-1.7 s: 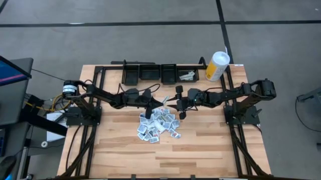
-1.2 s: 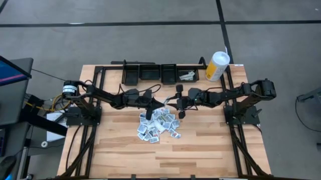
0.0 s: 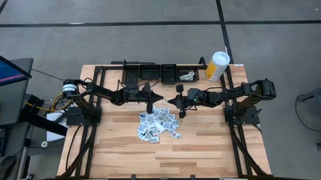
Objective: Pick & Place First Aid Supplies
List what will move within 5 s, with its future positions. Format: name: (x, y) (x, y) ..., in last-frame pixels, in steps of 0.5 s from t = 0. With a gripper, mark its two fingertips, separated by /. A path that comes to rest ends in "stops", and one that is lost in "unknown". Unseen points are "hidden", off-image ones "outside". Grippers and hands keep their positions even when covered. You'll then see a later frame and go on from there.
wrapped adhesive bandage: (166, 100) (169, 94) (180, 73) (183, 72) (186, 75) stops
robot's left gripper: (163, 97)/(163, 98) (160, 98)/(160, 98) (155, 108)/(155, 108) (154, 114)/(154, 114) (154, 114)/(154, 115) (152, 114)/(152, 115) (149, 112)/(149, 112) (146, 112)/(146, 112) stops
robot's right gripper: (167, 101)/(167, 101) (170, 92)/(170, 92) (184, 74)/(184, 74) (188, 73)/(188, 73) (189, 74)/(190, 72) (186, 77)/(187, 74) (175, 99)/(175, 96) (172, 106)/(172, 103) (169, 109)/(169, 106) (164, 113)/(163, 110) (163, 115)/(162, 112)

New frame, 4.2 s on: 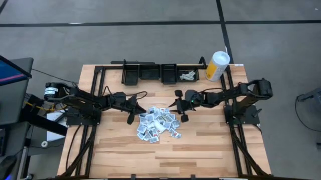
wrapped adhesive bandage: (165, 118) (165, 118) (165, 118) (165, 118) (164, 117) (167, 109) (174, 93) (182, 78) (187, 71) (187, 72) hidden
robot's right gripper: (169, 111)/(168, 107) (162, 115)/(161, 112) (164, 116)/(163, 113) (163, 117)/(162, 114) (162, 115)/(162, 114) (163, 108)/(163, 107) (167, 97)/(167, 97) (183, 73)/(183, 73) (191, 68)/(191, 68) (191, 68)/(191, 68) (188, 70)/(189, 69)

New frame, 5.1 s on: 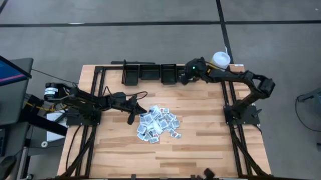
robot's left gripper: (147, 112)/(147, 112) (147, 115)/(147, 116) (147, 125)/(147, 126) (152, 126)/(152, 129) (150, 128)/(150, 131) (150, 127)/(150, 130) (151, 126)/(152, 129) (152, 127)/(152, 130) (151, 128)/(152, 132) (151, 127)/(151, 130) (151, 127)/(151, 128)
robot's right gripper: (183, 72)/(184, 70) (167, 94)/(167, 92) (165, 112)/(164, 110) (169, 124)/(168, 122) stops

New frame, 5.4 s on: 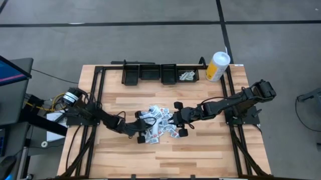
wrapped adhesive bandage: (155, 127) (158, 122) (159, 121) (159, 121) (159, 121) (159, 121) (159, 120) (160, 114) (166, 97) (175, 79) (183, 74)
robot's left gripper: (152, 126)/(152, 126) (153, 121)/(153, 121) (153, 121)/(153, 121) (153, 121)/(153, 121) (153, 121)/(153, 121) (153, 121)/(153, 121) (153, 121)/(153, 121) (153, 112)/(154, 114) (150, 99)/(151, 102) (149, 89)/(150, 92) (145, 86)/(146, 89)
robot's right gripper: (169, 123)/(168, 120) (169, 123)/(168, 120) (168, 119)/(168, 117) (167, 117)/(167, 111) (165, 119)/(164, 112) (161, 121)/(160, 115) (160, 118)/(160, 117) (161, 114)/(161, 114) (167, 98)/(167, 98) (181, 78)/(181, 78) (184, 78)/(185, 77)

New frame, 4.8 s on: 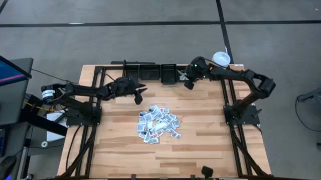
wrapped adhesive bandage: (160, 126) (160, 126) (160, 126) (160, 126) (160, 126) (160, 126) (160, 124) (160, 123) stops
robot's left gripper: (146, 86)/(147, 89) (145, 86)/(147, 88) (146, 87)/(147, 90) (148, 101)/(148, 103) (148, 119)/(148, 122) (149, 130)/(149, 133) stops
robot's right gripper: (185, 76)/(185, 76) (185, 77)/(186, 75) (187, 71)/(189, 68) (177, 82)/(179, 80) (166, 112)/(166, 109) (163, 128)/(162, 125) (161, 129)/(161, 126) (163, 128)/(162, 125) (162, 119)/(162, 119) stops

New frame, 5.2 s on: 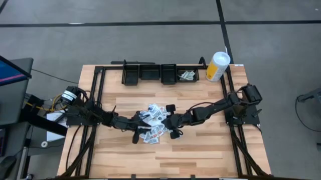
robot's right gripper: (162, 121)/(162, 121) (162, 125)/(161, 120) (162, 126)/(161, 120) (162, 122)/(162, 122) (160, 119)/(160, 119) (162, 124)/(161, 122) (159, 127)/(158, 121) stops

